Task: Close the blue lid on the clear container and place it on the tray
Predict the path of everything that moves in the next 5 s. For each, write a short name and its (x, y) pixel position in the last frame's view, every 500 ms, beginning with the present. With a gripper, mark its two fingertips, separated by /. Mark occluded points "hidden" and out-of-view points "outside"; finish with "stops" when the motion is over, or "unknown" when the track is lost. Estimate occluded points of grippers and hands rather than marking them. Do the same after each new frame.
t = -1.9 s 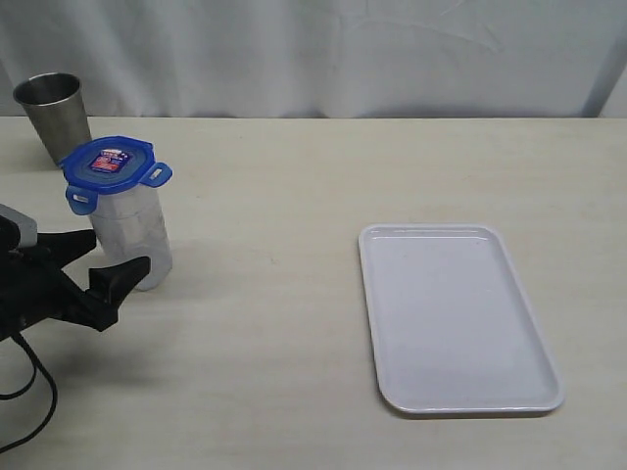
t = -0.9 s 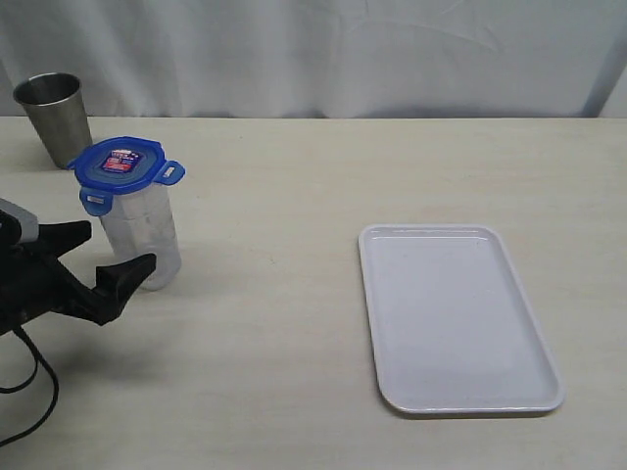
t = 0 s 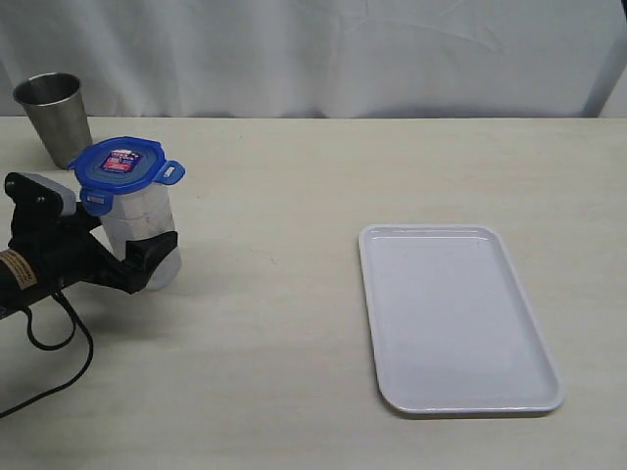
clear container with blue lid: (134, 209) (133, 208) (147, 214) (160, 221) (190, 205) (201, 205) (203, 208) (203, 210) (198, 210) (194, 211) (190, 213)
robot's left gripper: (115, 207)/(176, 237) (116, 202)/(177, 229) (123, 202)/(170, 223) (149, 209)/(190, 243) (216, 201)/(223, 259) (224, 195)/(234, 240) (228, 206)/(233, 253) (228, 206)/(233, 253) (228, 206)/(233, 253) (225, 207)/(230, 253) (220, 210)/(223, 256)
robot's right gripper: outside outside outside outside (235, 51)/(239, 50) (231, 79)/(258, 73) (221, 136)/(256, 136) (207, 139)/(247, 141) (200, 172)/(242, 169) (200, 178)/(226, 179) (184, 194)/(208, 198)

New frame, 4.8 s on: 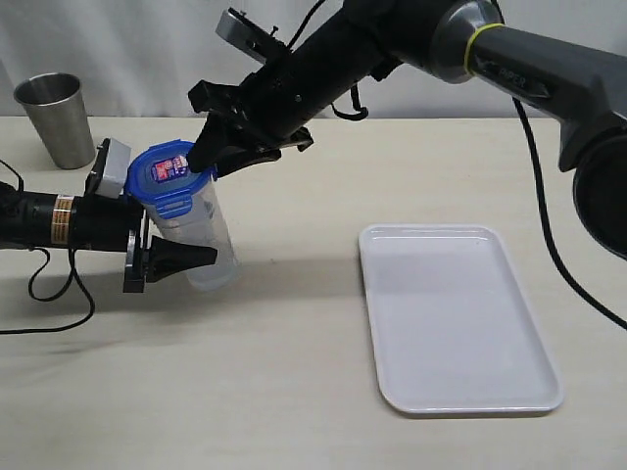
clear container with blue lid: (187, 212) (195, 213) (200, 214) (201, 214) (200, 214) (200, 215) (200, 215) (200, 216) (199, 216) (195, 212) (191, 208)
robot's right gripper: (185, 191)/(209, 195) (191, 187)/(224, 189) (203, 142)/(233, 128) (190, 215)/(196, 177) (201, 227)/(203, 187) (198, 233)/(201, 192) (167, 223)/(177, 173) (185, 210)/(189, 178) (209, 218)/(210, 188) (202, 229)/(198, 190) (190, 221)/(189, 183)

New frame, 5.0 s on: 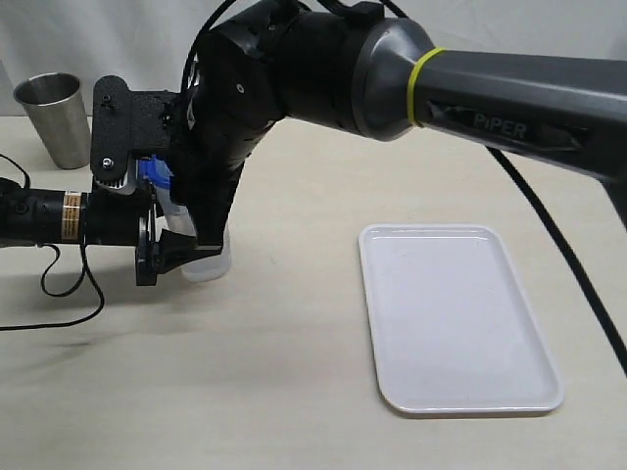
clear container with blue lid: (191, 208) (198, 218) (203, 225) (204, 227) (206, 228) (210, 215) (214, 203) (218, 190) (217, 183) (228, 184) (238, 185)
robot's left gripper: (220, 203)/(228, 247) (228, 186)/(229, 247) (239, 191)/(239, 253) (241, 195)/(239, 257) (241, 196)/(238, 258) (238, 194)/(236, 263) (233, 183)/(245, 235) (227, 182)/(244, 225) (217, 173)/(235, 218) (238, 183)/(253, 231) (238, 185)/(253, 231)
robot's right gripper: (190, 221)/(189, 183) (189, 205)/(192, 157) (204, 226)/(210, 185) (201, 183)/(205, 139) (215, 234)/(217, 193) (223, 247)/(225, 221) (203, 135)/(214, 115) (181, 146)/(219, 125) (182, 147)/(220, 128) (183, 148)/(222, 129) (212, 168)/(246, 151)

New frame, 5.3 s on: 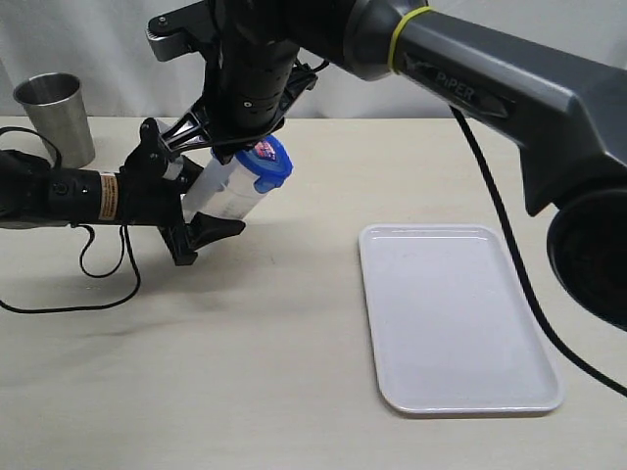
clear container with blue lid: (234, 182) (232, 182) (232, 183) (231, 175) (231, 160) (244, 163) (256, 163) (266, 163) (265, 167) (255, 187) (317, 176)
robot's left gripper: (233, 184)/(249, 229) (230, 183)/(247, 227) (237, 184)/(252, 230) (236, 184)/(252, 229) (227, 161)/(246, 205) (227, 173)/(249, 220) (240, 150)/(254, 208) (262, 127)/(236, 184) (267, 138)/(241, 194) (258, 158)/(225, 212) (236, 165)/(218, 225)
robot's right gripper: (216, 170)/(240, 157) (225, 172)/(242, 156) (180, 155)/(208, 129) (202, 46)/(206, 42) outside (533, 51)/(539, 46) outside outside stops

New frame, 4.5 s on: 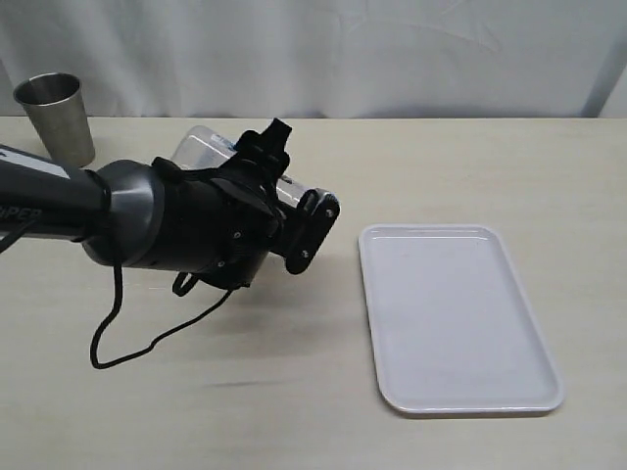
clear container with blue lid: (255, 187) (317, 176) (378, 166) (385, 116) (470, 210) (484, 234) (479, 240) (475, 247) (473, 243) stops
robot's left gripper: (258, 158)/(225, 212) (236, 165)/(218, 225) (349, 184)/(366, 247) (397, 119)/(437, 156) (487, 214)/(521, 263) (475, 243)/(508, 290) (472, 240)/(507, 288) (474, 236)/(511, 287) (451, 233)/(498, 294) (458, 244)/(497, 312) (444, 244)/(480, 311)

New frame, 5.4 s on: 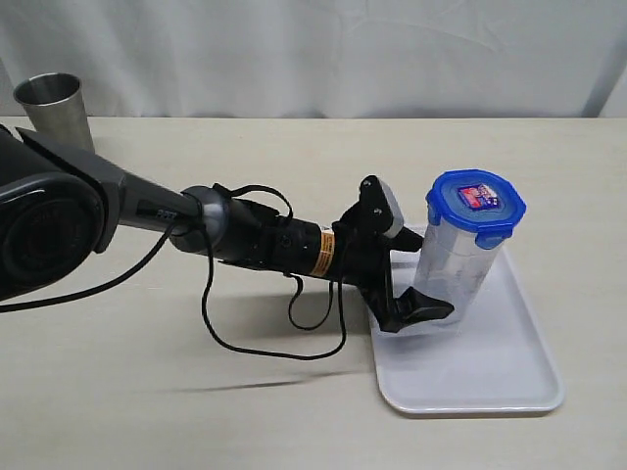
robot's left gripper: (426, 246)/(455, 312) (362, 211)/(376, 273) (283, 128)/(294, 164) (236, 51)/(246, 116) (133, 62)/(158, 159) (89, 153)/(116, 303) (86, 168)/(110, 330) (44, 136)/(105, 216) outside/(33, 145) outside outside

